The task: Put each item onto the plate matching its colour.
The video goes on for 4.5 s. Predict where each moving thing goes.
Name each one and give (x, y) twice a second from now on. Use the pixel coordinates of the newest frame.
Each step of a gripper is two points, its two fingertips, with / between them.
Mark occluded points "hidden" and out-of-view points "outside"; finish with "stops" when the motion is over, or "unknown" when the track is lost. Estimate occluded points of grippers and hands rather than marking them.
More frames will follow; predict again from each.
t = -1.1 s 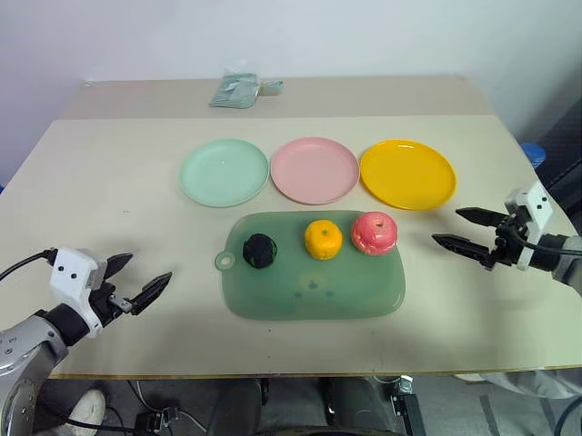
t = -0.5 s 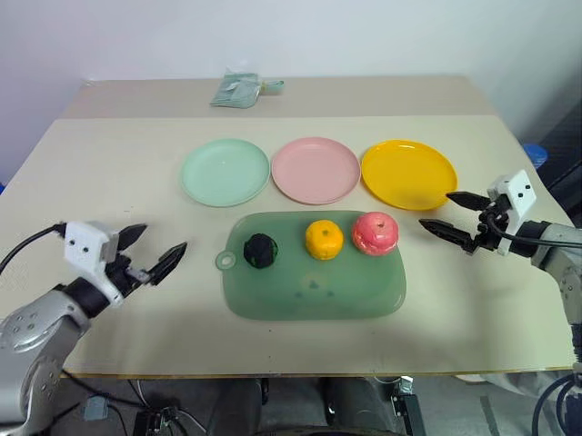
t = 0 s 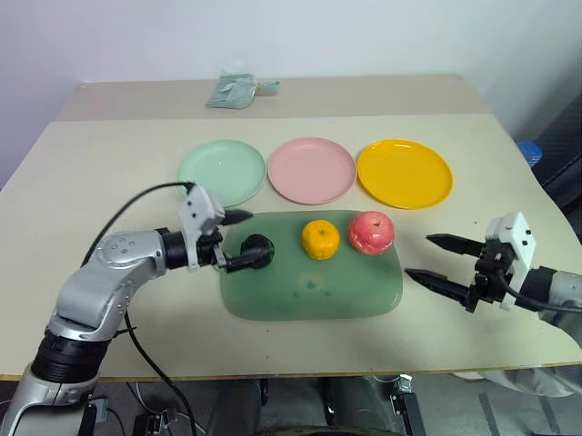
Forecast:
dark green vegetable: (260, 251) (251, 236) (218, 176) (224, 180) stops
yellow-orange citrus fruit: (323, 239) (323, 239) (323, 239) (323, 239) (329, 224) (353, 155) (399, 172) (406, 171) stops
pinkish red apple: (374, 233) (374, 233) (374, 233) (376, 233) (384, 230) (390, 228) (384, 226) (394, 233) (365, 207) (332, 178)
left gripper: (272, 253)/(254, 214) (267, 251)/(252, 223) (228, 179)/(208, 162) (231, 182)/(202, 167) (244, 256)/(221, 223) (255, 256)/(229, 223) (260, 275)/(236, 240) (255, 280)/(233, 244) (236, 267)/(208, 236) (212, 250)/(176, 226)
right gripper: (404, 270)/(426, 236) (388, 269)/(410, 235) (371, 253)/(393, 216) (338, 249)/(359, 211) (312, 237)/(333, 206) (335, 169)/(358, 145) (380, 156)/(409, 141) (370, 240)/(387, 210) (358, 205)/(378, 180) (344, 168)/(369, 143)

